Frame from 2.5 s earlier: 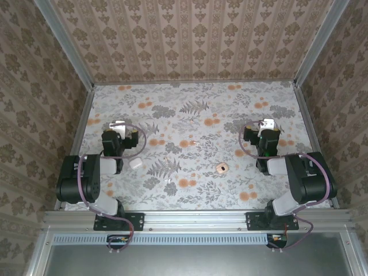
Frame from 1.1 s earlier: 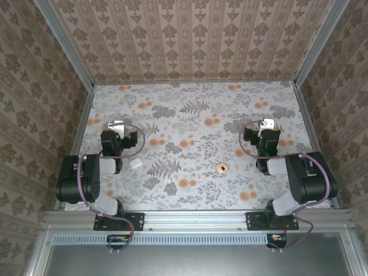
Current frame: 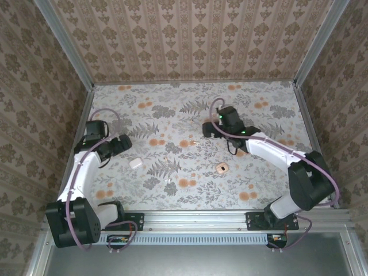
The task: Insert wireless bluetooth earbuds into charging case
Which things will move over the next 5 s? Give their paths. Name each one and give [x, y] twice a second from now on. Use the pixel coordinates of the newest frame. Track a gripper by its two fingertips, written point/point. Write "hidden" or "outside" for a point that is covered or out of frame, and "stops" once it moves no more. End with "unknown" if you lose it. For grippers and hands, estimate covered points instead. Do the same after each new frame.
white earbud charging case: [136, 163] [136, 163] [136, 163] [136, 163] hidden hidden hidden [200, 136] [200, 133] [200, 130] [199, 134]
robot's left gripper: [110, 153]/[127, 144] [129, 167]/[143, 159] [129, 168]/[143, 161] [133, 166]/[144, 162] [155, 148]/[165, 149] [190, 135]/[198, 141] [196, 132]/[202, 140] [196, 132]/[202, 141] [195, 132]/[201, 141] [189, 120]/[199, 136] [184, 121]/[187, 140]
robot's right gripper: [207, 126]/[227, 124] [182, 146]/[200, 140] [182, 147]/[200, 142] [186, 142]/[205, 140] [208, 128]/[222, 133] [212, 125]/[223, 131] [196, 125]/[204, 128] [195, 131]/[201, 133] [197, 134]/[199, 134] [200, 130]/[202, 129] [200, 133]/[201, 131]

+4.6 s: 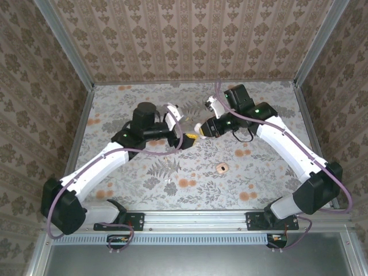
white earbud charging case: [200, 130] [198, 135] [195, 137] [195, 135] [188, 119] [188, 109] [187, 109] [187, 110] [188, 111] [189, 114] [191, 118]
robot's left gripper: [188, 119]/[197, 136] [185, 123]/[187, 141] [193, 130]/[193, 142] [194, 133]/[194, 136] [181, 116]/[182, 117] [183, 108]/[184, 109] [186, 109]/[188, 111] [186, 111]/[188, 115] [186, 112]/[186, 116] [189, 114]/[189, 116] [191, 119]/[191, 121]
robot's right gripper: [201, 130]/[203, 129] [200, 135]/[201, 132] [197, 138]/[198, 135] [196, 138]/[198, 132] [196, 119]/[204, 116] [192, 111]/[195, 110] [191, 111]/[192, 110] [191, 113]/[191, 113] [193, 112]/[194, 112] [193, 113]/[194, 113] [194, 110]/[195, 108]

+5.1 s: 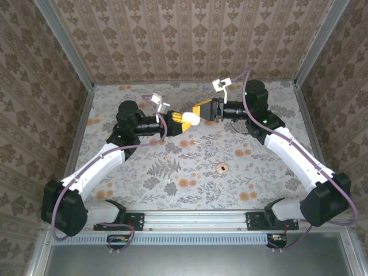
white earbud charging case: [191, 118] [189, 122] [190, 123] [190, 121] [180, 118] [157, 120] [142, 126] [133, 126] [132, 128] [133, 129] [134, 131]
robot's left gripper: [190, 120]/[190, 123] [188, 125]/[189, 128] [190, 126]/[190, 128] [190, 124]/[191, 126] [181, 121]/[181, 123] [153, 125]/[155, 127] [142, 131]/[144, 133] [131, 133]/[134, 134] [131, 134]/[134, 136] stops
robot's right gripper: [194, 108]/[196, 106] [195, 112]/[199, 108] [190, 123]/[194, 116] [197, 111]/[203, 108] [200, 108]/[206, 108] [194, 137]/[205, 138] [172, 174]/[182, 172] [168, 180]/[173, 178] stops

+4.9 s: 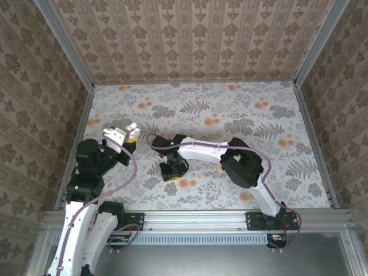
white earbud charging case: [133, 131] [134, 131] [141, 131] [145, 130] [149, 129] [153, 130] [154, 130] [155, 131] [154, 131] [156, 131] [163, 133]
white wireless earbud: [168, 181] [170, 182] [193, 174] [203, 172] hidden hidden hidden hidden hidden hidden hidden
robot's left gripper: [131, 136]/[135, 138] [132, 136]/[135, 138] [140, 136]/[142, 138] [143, 136]/[145, 138] [149, 134]/[151, 135] [152, 135]/[154, 137] [153, 135]/[155, 137] [154, 135]/[156, 137] [154, 136]/[156, 138] [153, 135]/[155, 137] [157, 134]/[159, 137]
robot's right gripper: [167, 180]/[172, 178] [168, 180]/[171, 180] [191, 173]/[193, 172] [202, 168]/[209, 163] [204, 171]/[212, 172] [197, 171]/[203, 173] [200, 168]/[207, 170] [202, 168]/[207, 170] [201, 167]/[205, 168] [200, 166]/[202, 167] [202, 161]/[204, 161]

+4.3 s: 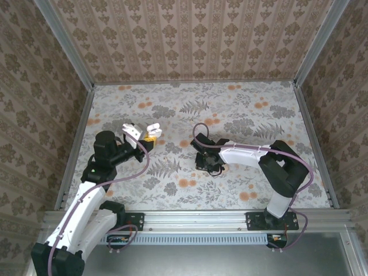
white earbud charging case: [154, 131] [160, 132] [167, 134] [173, 135] [178, 137] [182, 139] [182, 137] [181, 135] [180, 133] [179, 133] [181, 137]
white wireless earbud: hidden hidden hidden hidden hidden [186, 137] [183, 136] [181, 136] [224, 177] [249, 202] [249, 202]
robot's left gripper: [153, 135]/[155, 137] [155, 133]/[157, 136] [161, 136]/[163, 139] [173, 140]/[174, 143] [180, 143]/[180, 146] [181, 142]/[182, 145] [182, 140]/[183, 143] [182, 138]/[183, 140] [180, 136]/[181, 138] [177, 137]/[179, 139] [179, 140]/[180, 143]
robot's right gripper: [200, 166]/[204, 167] [203, 165]/[204, 165] [202, 157]/[203, 157] [203, 143]/[203, 143] [199, 132]/[199, 132] [188, 134]/[188, 134] [183, 132]/[183, 132] [182, 130]/[182, 130] [190, 127]/[191, 127] [224, 158]/[234, 159] [243, 195]/[254, 200]

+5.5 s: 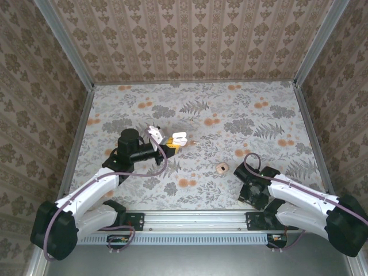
white wireless earbud: [244, 202] [239, 199] hidden hidden hidden hidden [205, 173] stops
robot's right gripper: [242, 200]/[251, 205] [238, 197]/[243, 199] [219, 172]/[225, 175] [219, 178]/[225, 180] [202, 173]/[209, 174] [208, 173]/[215, 175] [208, 173]/[215, 175] [196, 162]/[202, 163] [199, 167]/[207, 167] [200, 168]/[207, 168] [202, 169]/[205, 169]

